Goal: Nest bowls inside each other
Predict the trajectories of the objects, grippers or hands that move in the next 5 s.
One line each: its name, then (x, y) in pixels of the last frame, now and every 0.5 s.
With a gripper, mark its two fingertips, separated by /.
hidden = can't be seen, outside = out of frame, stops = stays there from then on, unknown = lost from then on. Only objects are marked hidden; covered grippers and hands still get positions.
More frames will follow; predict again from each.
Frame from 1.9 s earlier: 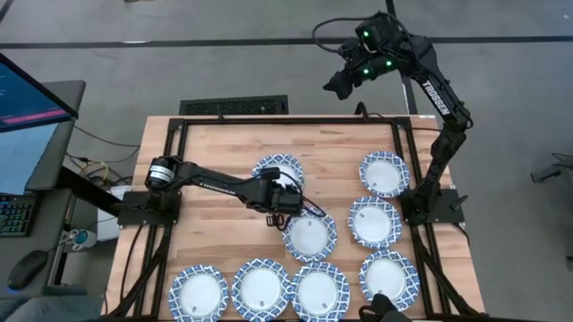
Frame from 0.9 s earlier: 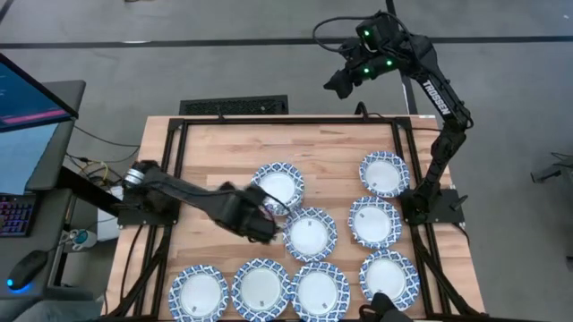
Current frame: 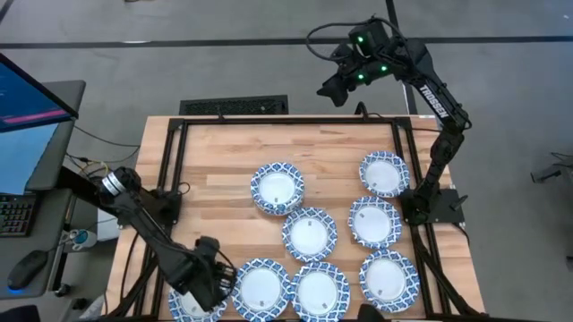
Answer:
blue patterned paper bowl: (199, 294) (199, 294) (200, 296) (201, 298) (201, 298) (201, 298) (201, 298) (201, 298) (203, 289) (215, 261) (257, 205)
robot's left gripper: (207, 266)/(217, 270) (198, 253)/(199, 263) (204, 254)/(203, 264) (203, 265)/(201, 275) (202, 265)/(198, 276) (206, 268)/(202, 277) (207, 266)/(203, 275) (207, 272)/(203, 281) (206, 262)/(205, 267) (215, 238)/(215, 238) (248, 178)/(248, 178)
robot's right gripper: (317, 94)/(323, 86) (312, 100)/(318, 93) (309, 103)/(316, 97) (309, 102)/(317, 95) (308, 103)/(316, 96) (307, 107)/(316, 100) (307, 106)/(315, 99) (307, 105)/(316, 98) (307, 104)/(316, 97) (307, 102)/(316, 96) (308, 98)/(317, 92)

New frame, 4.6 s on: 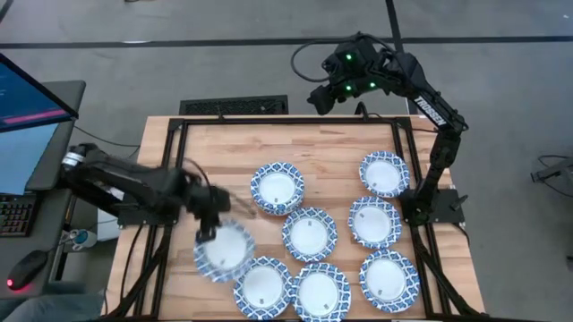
blue patterned paper bowl: (224, 250) (266, 193) (276, 184) (277, 189) (276, 192) (277, 194) (278, 196) (278, 196) (277, 195) (277, 191) (275, 187)
robot's left gripper: (220, 226)/(220, 227) (256, 169)/(256, 169) (266, 170)/(266, 170) (265, 171)/(265, 171) (265, 174)/(265, 174) (267, 171)/(270, 177) (272, 168)/(276, 177) (272, 193)/(272, 193) (272, 207)/(272, 207) (268, 200)/(268, 200) (270, 187)/(270, 187)
robot's right gripper: (307, 101)/(316, 94) (307, 98)/(316, 92) (312, 106)/(321, 99) (311, 106)/(320, 99) (311, 107)/(320, 99) (311, 106)/(320, 98) (315, 99)/(325, 92) (318, 88)/(328, 82) stops

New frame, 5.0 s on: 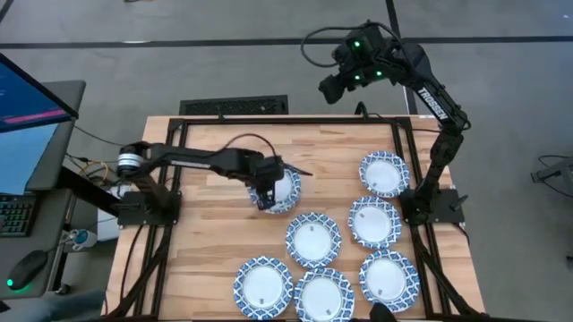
blue patterned paper bowl: (384, 174) (384, 174) (384, 174) (384, 174) (384, 174) (384, 174) (384, 174) (385, 174) (386, 174) (384, 177) (348, 149)
robot's left gripper: (270, 187)/(270, 187) (272, 198)/(272, 198) (262, 218)/(262, 218) (262, 189)/(262, 189) (257, 186)/(257, 186) (253, 176)/(253, 176) (255, 164)/(255, 164) (254, 160)/(254, 160) (254, 159)/(254, 159) (254, 157)/(254, 157) (251, 154)/(251, 154)
robot's right gripper: (319, 89)/(328, 83) (345, 103)/(350, 95) (369, 141)/(378, 139) (382, 162)/(395, 162) (367, 166)/(380, 167) (360, 170)/(374, 171) (355, 178)/(369, 180) (359, 175)/(372, 177) (359, 181)/(371, 183) (364, 177)/(365, 177) (329, 153)/(330, 153)

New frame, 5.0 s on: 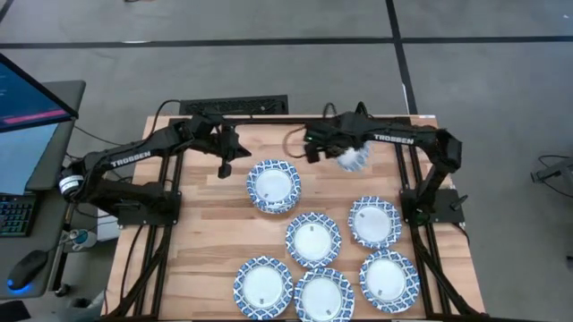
stack of blue patterned bowls: (274, 188) (274, 188) (274, 188) (274, 188) (273, 188) (273, 187) (272, 186) (272, 185) (271, 179) stops
blue patterned paper bowl: (274, 185) (274, 185) (274, 185) (274, 185) (273, 186) (273, 185) (272, 184) (272, 183) (271, 177) stops
blue patterned paper bowl: (348, 149) (290, 180) (276, 182) (272, 184) (273, 185) (272, 184) (271, 183) (271, 182) (271, 176) stops
robot's left gripper: (251, 154)/(251, 154) (246, 147)/(246, 147) (244, 146)/(244, 146) (241, 141)/(241, 141) stops
robot's right gripper: (329, 153)/(330, 153) (303, 200)/(303, 197) (290, 196)/(289, 195) (283, 204)/(282, 202) (281, 199)/(280, 193) (282, 212)/(281, 206) (270, 191)/(270, 186) (272, 200)/(272, 198) (270, 192)/(270, 191) (263, 190)/(263, 188) (267, 183)/(268, 181)

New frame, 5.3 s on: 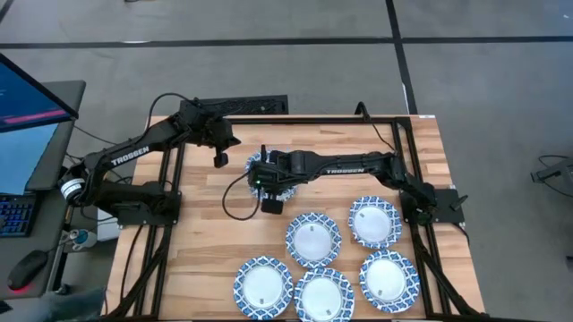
blue patterned paper bowl: (271, 174) (272, 174) (272, 174) (276, 168) (277, 165) (277, 165) (278, 165) (277, 167) (277, 171) (278, 176) (278, 176)
robot's left gripper: (241, 142)/(241, 142) (241, 142)/(241, 142) (241, 142)/(241, 142) (240, 142)/(240, 142) (240, 143)/(240, 143) (254, 160)/(254, 160) (264, 181)/(264, 181) (280, 181)/(280, 181) (281, 191)/(281, 191) (286, 197)/(286, 197) (296, 183)/(296, 183)
robot's right gripper: (268, 185)/(268, 184) (270, 191)/(271, 187) (269, 193)/(271, 188) (266, 180)/(269, 168) (269, 179)/(273, 170) (305, 192)/(313, 181) (313, 201)/(321, 195) (314, 207)/(322, 202) (318, 198)/(325, 192) (329, 199)/(336, 193) (332, 221)/(340, 214)

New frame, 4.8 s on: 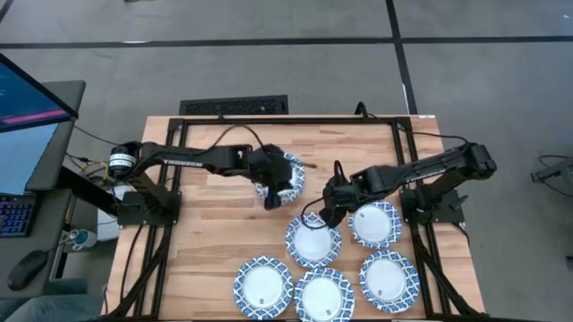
blue patterned paper bowl: (313, 240) (313, 240) (313, 240) (312, 240) (307, 241) (304, 240) (303, 234) (299, 215) (295, 197) (284, 185) (277, 178)
robot's left gripper: (292, 188)/(292, 188) (296, 180)/(296, 180) (294, 180)/(294, 180) (294, 175)/(294, 175) (291, 174)/(291, 174) (288, 174)/(288, 174) (288, 174)/(288, 174) (286, 174)/(286, 174) (274, 158)/(274, 158) (259, 153)/(259, 153) (256, 160)/(256, 160)
robot's right gripper: (332, 212)/(340, 205) (330, 227)/(340, 219) (329, 229)/(339, 223) (326, 231)/(336, 226) (314, 223)/(325, 217) (316, 223)/(322, 218) (315, 223)/(321, 219) (316, 215)/(316, 215) (311, 180)/(312, 180) (295, 169)/(296, 168) (294, 164)/(295, 164)

